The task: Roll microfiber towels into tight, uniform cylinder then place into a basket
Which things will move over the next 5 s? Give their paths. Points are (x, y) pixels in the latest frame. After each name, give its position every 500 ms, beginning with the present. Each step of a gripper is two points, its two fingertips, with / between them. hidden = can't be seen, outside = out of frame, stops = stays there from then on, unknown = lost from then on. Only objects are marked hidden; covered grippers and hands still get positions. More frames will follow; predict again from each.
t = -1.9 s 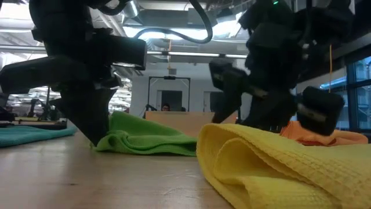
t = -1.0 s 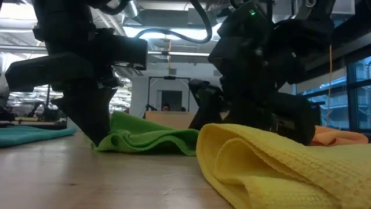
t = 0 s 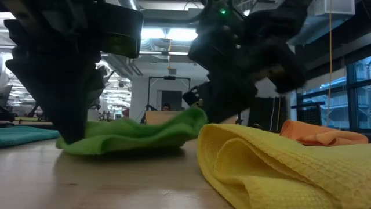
green microfiber towel: (134, 135) (130, 131) (131, 131) (131, 133) (130, 135) (130, 135) (133, 134) (143, 130) (146, 131) (147, 132) (147, 134)
robot's left gripper: (75, 145)/(75, 145) (69, 146)/(69, 146) (73, 145)/(70, 145) (64, 136)/(58, 135) (87, 108)/(78, 103) (130, 119)/(123, 117) (134, 155)/(128, 158) (124, 158)/(119, 162) (128, 139)/(126, 142) (141, 124)/(141, 126) (133, 147)/(132, 150)
robot's right gripper: (197, 129)/(196, 130) (190, 121)/(190, 121) (189, 122)/(189, 122) (189, 123)/(189, 123) (189, 123)/(189, 124) (189, 123)/(189, 124) (190, 124)/(190, 124) (207, 119)/(207, 120) (208, 118)/(208, 118) (215, 121)/(215, 121) (209, 126)/(208, 126)

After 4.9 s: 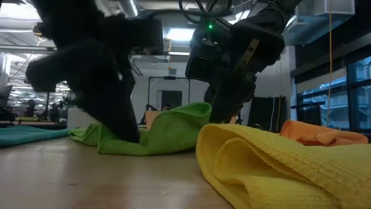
green microfiber towel: (148, 134) (143, 137) (142, 137) (141, 136) (138, 137) (135, 139) (133, 140) (127, 141) stops
robot's left gripper: (135, 143)/(134, 146) (119, 154)/(118, 157) (113, 158)/(111, 161) (106, 160)/(104, 163) (103, 161)/(102, 164) (103, 160)/(103, 163) (101, 161)/(100, 164) (85, 144)/(82, 145) (84, 110)/(80, 110) (94, 124)/(88, 126) (103, 138)/(98, 142)
robot's right gripper: (212, 124)/(211, 125) (199, 134)/(199, 134) (191, 125)/(189, 129) (185, 122)/(182, 126) (203, 100)/(195, 103) (185, 118)/(176, 117) (182, 140)/(175, 137) (178, 145)/(173, 141) stops

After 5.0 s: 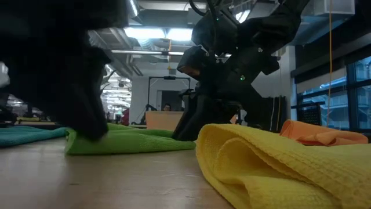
green microfiber towel: (126, 140) (127, 139) (127, 139) (127, 139) (127, 139) (126, 139) (124, 138) (122, 139) (130, 140) (136, 136) (138, 136)
robot's left gripper: (103, 138)/(98, 142) (99, 152)/(94, 157) (93, 150)/(89, 155) (87, 155)/(87, 155) (85, 159)/(85, 159) (85, 159)/(85, 159) (85, 159)/(85, 159) (84, 148)/(84, 148) (80, 143)/(80, 143) (93, 141)/(93, 141) (103, 138)/(103, 138)
robot's right gripper: (179, 146)/(174, 143) (179, 146)/(175, 143) (179, 146)/(175, 143) (179, 135)/(175, 133) (185, 134)/(176, 127) (179, 149)/(171, 140) (176, 145)/(175, 144) (186, 150)/(186, 150) (201, 132)/(201, 132) (184, 118)/(184, 118) (178, 126)/(178, 126)

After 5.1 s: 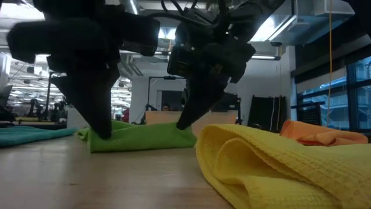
green microfiber towel: (138, 136) (134, 131) (137, 135) (132, 136) (127, 138) (126, 138) (125, 135) stops
robot's left gripper: (104, 137)/(104, 137) (106, 113)/(106, 113) (95, 132)/(95, 132) (91, 150)/(91, 150) (96, 150)/(96, 150) (103, 149)/(103, 149) (105, 127)/(105, 127) (105, 117)/(105, 117) (95, 144)/(95, 144) (96, 144)/(96, 145) (107, 120)/(107, 122)
robot's right gripper: (179, 128)/(179, 128) (181, 129)/(181, 129) (181, 124)/(181, 124) (169, 122)/(169, 122) (159, 131)/(159, 132) (160, 138)/(160, 138) (162, 139)/(162, 139) (163, 140)/(163, 140) stops

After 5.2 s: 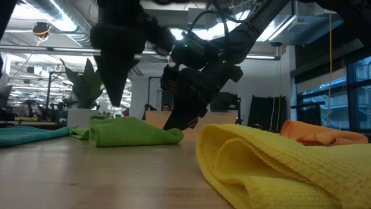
robot's left gripper: (115, 104)/(115, 105) (105, 117)/(105, 120) (116, 131)/(115, 133) (113, 132)/(112, 134) (110, 131)/(109, 133) (93, 98)/(93, 99) (83, 71)/(82, 71) (80, 67)/(80, 67) (80, 67)/(80, 67) (82, 67)/(82, 67) (83, 66)/(83, 66)
robot's right gripper: (164, 141)/(164, 141) (165, 141)/(165, 141) (165, 141)/(165, 141) (165, 135)/(164, 139) (163, 111)/(162, 117) (179, 111)/(176, 114) (183, 120)/(176, 118) (182, 118)/(175, 113) (186, 98)/(174, 96) (163, 126)/(155, 121) (177, 147)/(168, 141)

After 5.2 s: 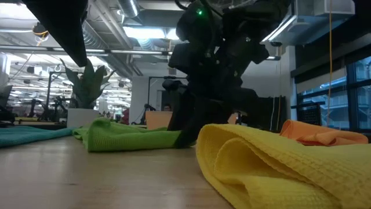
green microfiber towel: (131, 137) (133, 136) (138, 123) (140, 126) (137, 128) (134, 129) (133, 129) (132, 129) (135, 129) stops
robot's left gripper: (83, 66)/(83, 66) (83, 66)/(83, 66) (82, 67)/(82, 66) (81, 67)/(81, 67) (83, 67)/(83, 66) (83, 67)/(83, 66) (83, 67)/(83, 66) (83, 67)/(83, 66) (85, 66)/(85, 65) (85, 66)/(85, 65) (77, 63)/(77, 62)
robot's right gripper: (178, 150)/(168, 143) (175, 148)/(174, 148) (172, 111)/(172, 111) (169, 113)/(169, 113) (166, 129)/(166, 129) (166, 133)/(165, 133) (163, 131)/(163, 132) (161, 130)/(160, 131) (150, 111)/(149, 114) (148, 101)/(146, 102) (150, 105)/(145, 104)

